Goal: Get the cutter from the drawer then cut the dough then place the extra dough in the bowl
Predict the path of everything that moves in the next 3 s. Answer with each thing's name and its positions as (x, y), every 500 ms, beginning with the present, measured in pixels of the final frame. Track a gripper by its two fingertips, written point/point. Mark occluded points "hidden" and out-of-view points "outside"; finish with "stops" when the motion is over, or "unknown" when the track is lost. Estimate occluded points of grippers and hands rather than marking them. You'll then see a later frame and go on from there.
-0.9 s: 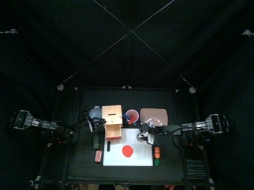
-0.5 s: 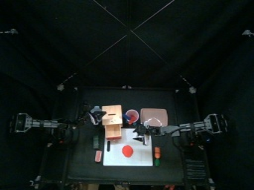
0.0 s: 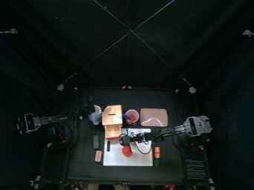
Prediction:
wooden drawer with red front: (113, 132) (113, 132) (113, 132) (113, 129) (113, 123) (113, 122) (113, 121)
left gripper: (107, 108)/(106, 106) (109, 108)/(108, 106) (110, 108)/(109, 106) (110, 108)/(109, 106) (110, 108)/(109, 106) (111, 107)/(110, 105) (112, 106)/(111, 104)
right gripper: (123, 144)/(122, 138) (114, 146)/(114, 143) (112, 143)/(112, 141) (113, 140)/(113, 138) (112, 133)/(112, 131) (112, 132)/(112, 130) (112, 130)/(112, 129)

